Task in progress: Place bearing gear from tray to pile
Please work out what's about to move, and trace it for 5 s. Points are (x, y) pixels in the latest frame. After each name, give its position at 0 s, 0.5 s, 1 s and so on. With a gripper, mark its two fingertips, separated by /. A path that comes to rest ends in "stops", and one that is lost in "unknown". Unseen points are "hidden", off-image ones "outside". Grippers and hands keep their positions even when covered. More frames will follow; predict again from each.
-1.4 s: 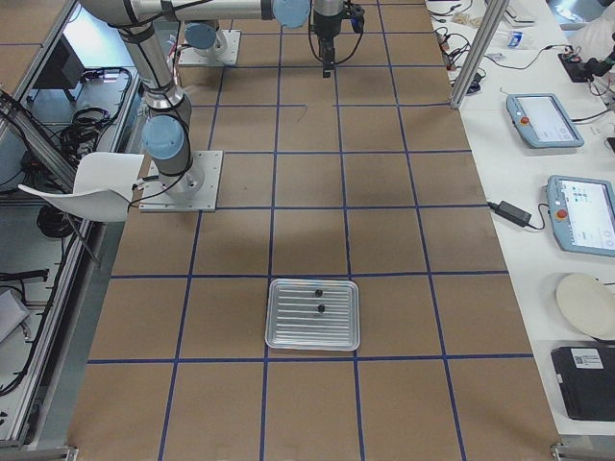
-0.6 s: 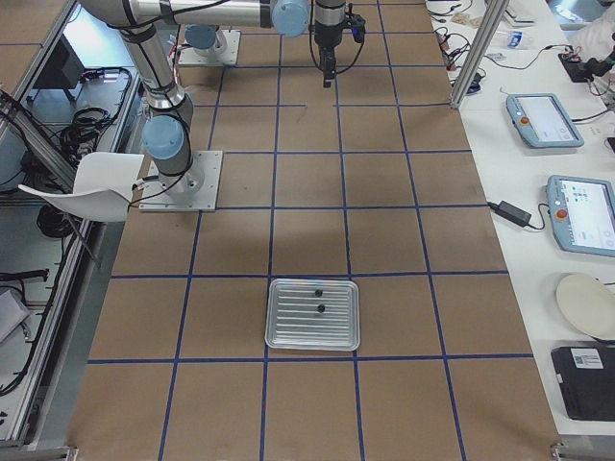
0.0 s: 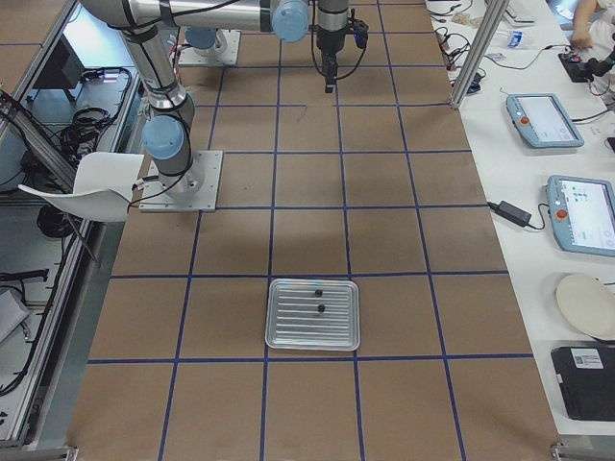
robot's right gripper: (326, 74)/(329, 92) (330, 84)/(333, 103) (334, 169)/(338, 193) (317, 260)/(322, 289) (308, 285)/(311, 312) (314, 285)/(317, 309) (315, 286)/(318, 308) (318, 286)/(320, 303) (319, 290)/(320, 299) (318, 291)/(319, 298) (326, 276)/(327, 283)

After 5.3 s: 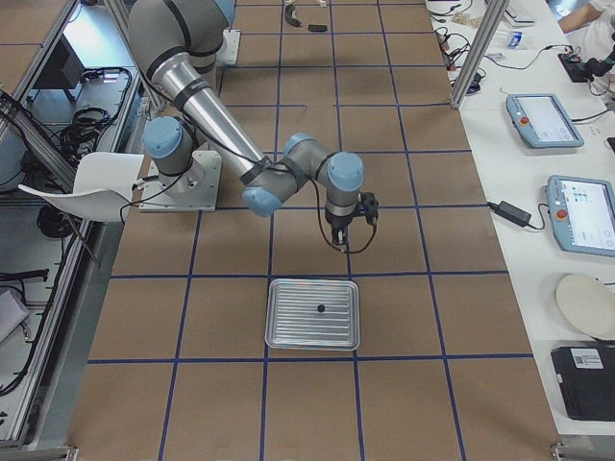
small black bearing gear: (339, 243) (326, 188) (313, 133) (303, 90) hidden hidden hidden (303, 90) (303, 90) (303, 90) (310, 79)
robot's left gripper: outside outside outside outside outside/(331, 5) (323, 18)/(322, 31) (314, 48)/(313, 61) (308, 66)/(308, 79) (306, 76)/(304, 89) (305, 82)/(304, 93) (305, 85)/(304, 93)
robot's right gripper: (336, 234)/(337, 241) (344, 155)/(345, 160) (319, 101)/(319, 105) (304, 85)/(304, 89) (325, 83)/(327, 99) (342, 129)/(346, 148) (331, 194)/(334, 217) (317, 254)/(318, 282) (323, 296)/(324, 324) (318, 300)/(319, 319) (318, 303)/(319, 315)

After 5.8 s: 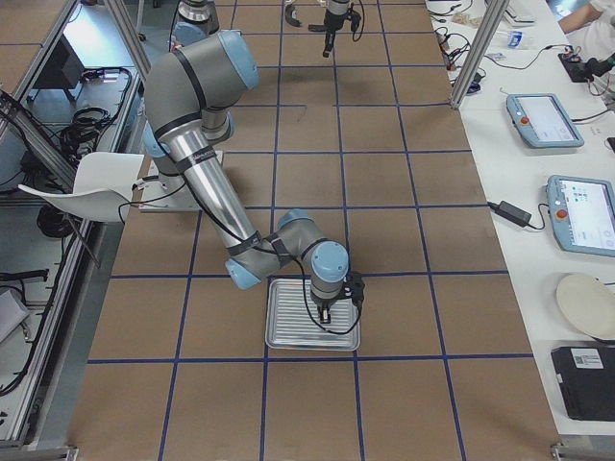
small black bearing gear: hidden hidden (341, 267) (353, 176) (325, 117) (311, 92) stops
robot's left gripper: (327, 51)/(327, 54) (335, 10)/(335, 14) (326, 1)/(325, 4) (323, 10)/(322, 13) (320, 12)/(320, 15) (319, 14)/(318, 17) (319, 11)/(318, 17) (332, 4)/(331, 14) (346, 17)/(345, 28) (342, 43)/(341, 55) (329, 61)/(327, 74)
robot's right gripper: (322, 306)/(323, 316) (323, 307)/(324, 315) (340, 263)/(341, 270) (357, 166)/(357, 172) (332, 101)/(331, 105) (308, 88)/(307, 92) (326, 82)/(324, 93) (347, 82)/(348, 100) (349, 73)/(350, 93) (333, 53)/(336, 72) (330, 55)/(334, 73)

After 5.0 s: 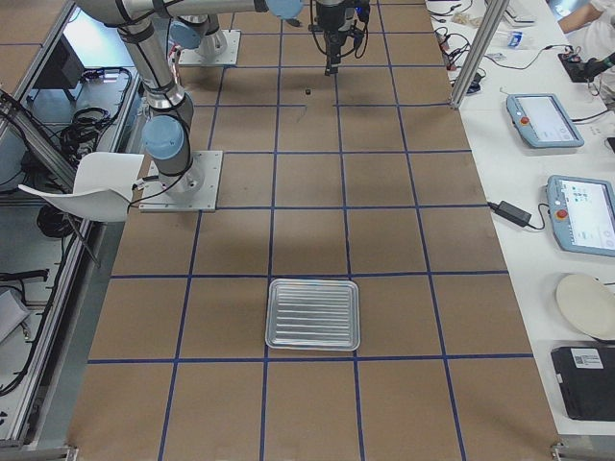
robot's left gripper: (329, 61)/(327, 74) (319, 70)/(317, 82) (312, 79)/(311, 91) (309, 84)/(308, 94) (309, 88)/(309, 91) (324, 60)/(323, 64) (331, 14)/(331, 17) outside/(325, 1) (323, 5)/(323, 8) (322, 8)/(322, 11) (320, 11)/(319, 13)
robot's right gripper: (330, 55)/(334, 73) (332, 60)/(336, 78) (331, 64)/(333, 83) stops

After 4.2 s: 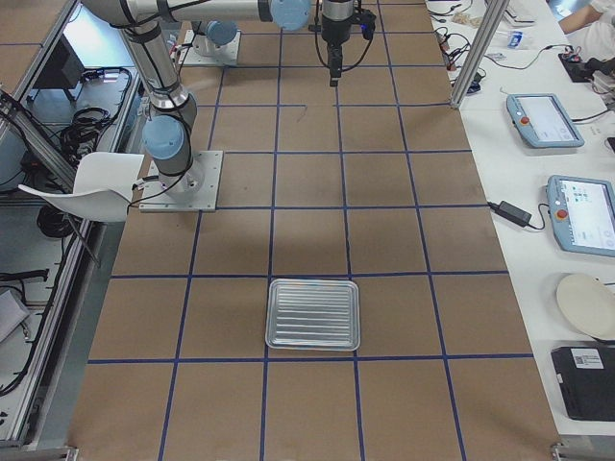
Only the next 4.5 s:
robot's left gripper: (323, 7)/(322, 9) (321, 9)/(321, 11) (319, 11)/(319, 13) (319, 11)/(319, 13) (318, 5)/(318, 12) outside/(325, 5) outside outside outside outside

